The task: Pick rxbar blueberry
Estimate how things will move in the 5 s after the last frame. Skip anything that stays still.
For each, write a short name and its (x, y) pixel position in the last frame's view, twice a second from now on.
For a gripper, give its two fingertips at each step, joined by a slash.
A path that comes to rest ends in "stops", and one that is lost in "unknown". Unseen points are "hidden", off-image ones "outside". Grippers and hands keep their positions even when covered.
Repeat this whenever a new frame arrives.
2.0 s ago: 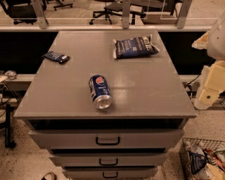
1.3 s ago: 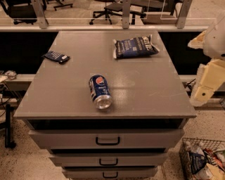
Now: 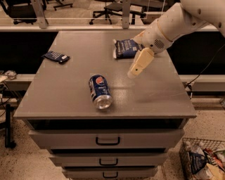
dark blue rxbar blueberry bar: (56, 57) (56, 57) (56, 57) (56, 57) (56, 57) (56, 57) (56, 57) (56, 57) (55, 59) (53, 60) (53, 61)
blue pepsi can: (100, 91) (100, 91) (96, 93) (91, 95) (89, 96) (94, 94) (94, 94) (89, 96) (90, 96) stops
robot gripper: (130, 76)/(132, 40) (115, 74)/(120, 41) (97, 72)/(106, 42) (79, 69)/(93, 42) (66, 64)/(82, 38) (58, 63)/(74, 38) (51, 65)/(66, 41) (46, 68)/(60, 47) (45, 66)/(57, 50) (44, 65)/(53, 52) (44, 64)/(51, 54)

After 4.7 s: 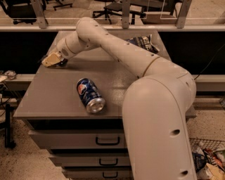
robot gripper: (44, 64)/(52, 53) (44, 64)/(51, 55) (44, 64)/(50, 56) (44, 64)/(50, 56) (44, 64)/(50, 56) (44, 64)/(50, 56) (44, 64)/(50, 56) (45, 62)/(52, 51) (49, 58)/(61, 36) (50, 58)/(62, 35) (50, 62)/(64, 37)

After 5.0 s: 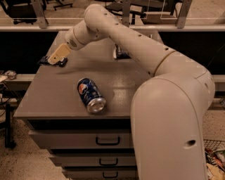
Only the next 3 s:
dark blue rxbar blueberry bar: (53, 61) (53, 61) (53, 60) (53, 59) (55, 57) (59, 51) (67, 40)
robot gripper: (50, 62)/(64, 37) (49, 62)/(59, 43) (47, 62)/(54, 50) (47, 61)/(51, 54) (50, 56)/(53, 51) (56, 46)/(58, 43) (64, 34)/(66, 32)

